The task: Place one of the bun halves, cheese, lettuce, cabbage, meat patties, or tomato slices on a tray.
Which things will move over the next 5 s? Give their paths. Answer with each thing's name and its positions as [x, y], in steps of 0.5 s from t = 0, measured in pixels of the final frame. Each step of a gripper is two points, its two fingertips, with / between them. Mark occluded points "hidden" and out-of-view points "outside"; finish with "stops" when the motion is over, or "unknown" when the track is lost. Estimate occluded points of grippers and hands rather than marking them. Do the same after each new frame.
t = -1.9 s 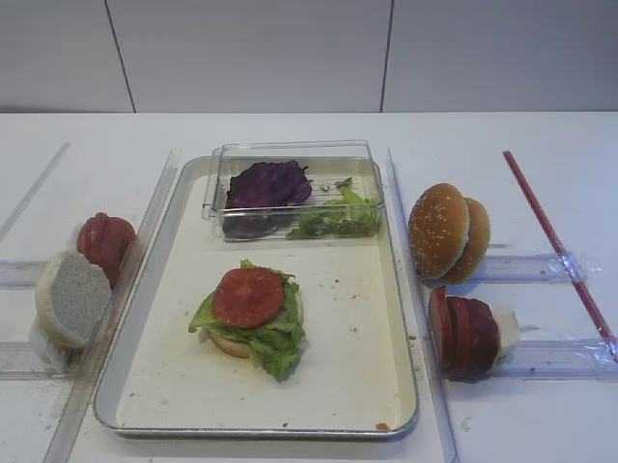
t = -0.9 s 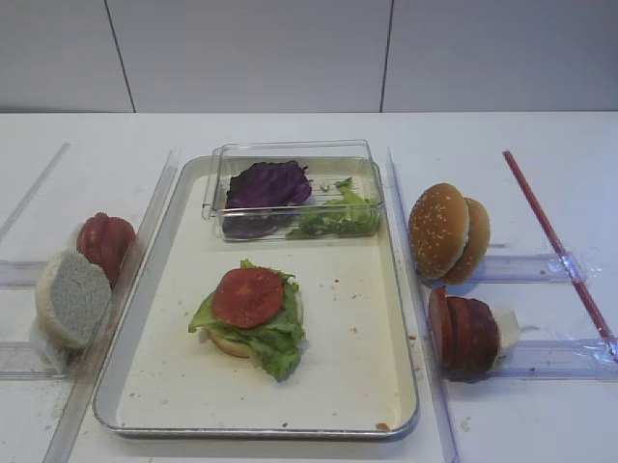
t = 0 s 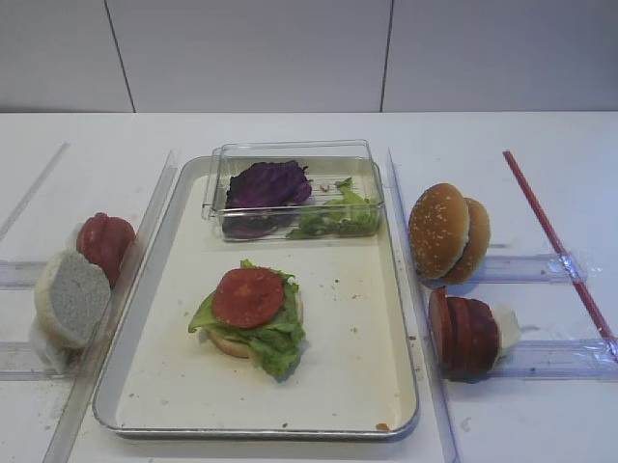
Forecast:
robot's right gripper: outside outside outside outside outside [570, 238]/outside [499, 240]/[558, 244] [427, 255]/[476, 254] [409, 294]/[455, 290] [418, 308]/[460, 303] [423, 312]/[454, 308]

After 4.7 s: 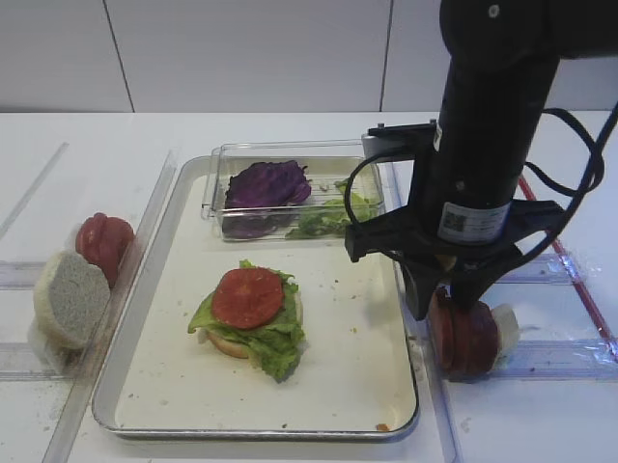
round pink meat slice: [440, 327] [446, 332] [444, 327] [443, 320] [442, 311] [437, 297] [409, 288] [382, 273] [359, 256] [338, 250] [312, 265]
robot's right gripper: [418, 315]/[458, 310] [428, 311]/[450, 308] [436, 310]/[445, 308] [438, 296]/[448, 294] [435, 295]/[444, 293] [439, 272]/[448, 271] [417, 268]/[427, 267] [378, 245]/[387, 245] [362, 232]/[371, 232] [346, 217]/[355, 217] [321, 232]/[329, 232]

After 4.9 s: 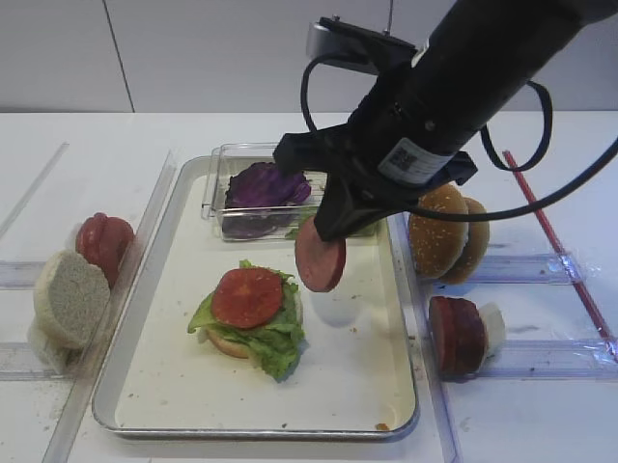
round pink meat slice: [320, 254] [287, 300] [280, 256] [227, 255] [233, 266] [241, 278] [247, 286] [250, 291] [253, 296] stops
robot's right gripper: [323, 228]/[331, 228] [295, 278]/[303, 279] [290, 228]/[297, 231] [250, 225]/[254, 230] [250, 247]/[254, 252] [261, 264]/[265, 269] [273, 272]/[277, 277] [274, 275]/[279, 280] [258, 257]/[293, 300] [257, 256]/[293, 301] [256, 246]/[292, 289]

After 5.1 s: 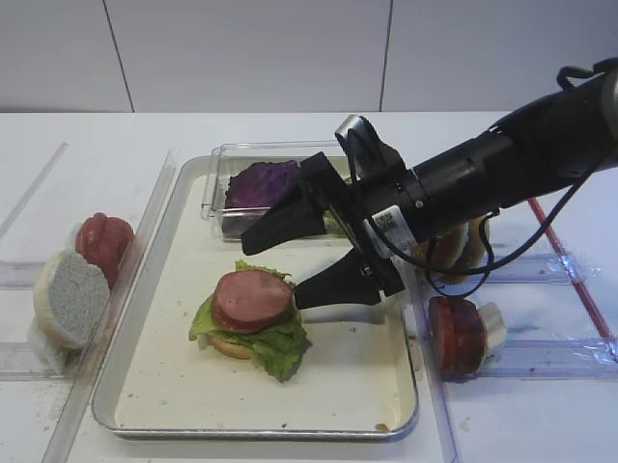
robot's right gripper: [258, 248]/[294, 291] [263, 256]/[300, 294] [274, 257]/[317, 289] [292, 211]/[341, 236] [314, 196]/[367, 218] [348, 181]/[405, 196] [406, 164]/[465, 164] [450, 161]/[511, 152] [472, 162]/[533, 148] [490, 161]/[551, 143] [519, 152]/[582, 137]

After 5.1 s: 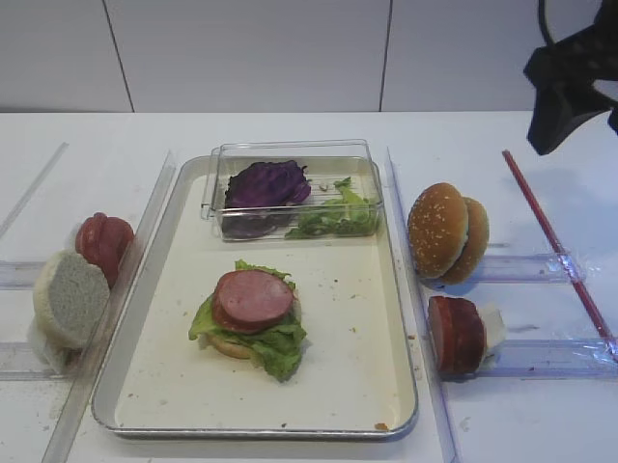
robot's right gripper: [544, 142]/[607, 131] outside outside outside stops

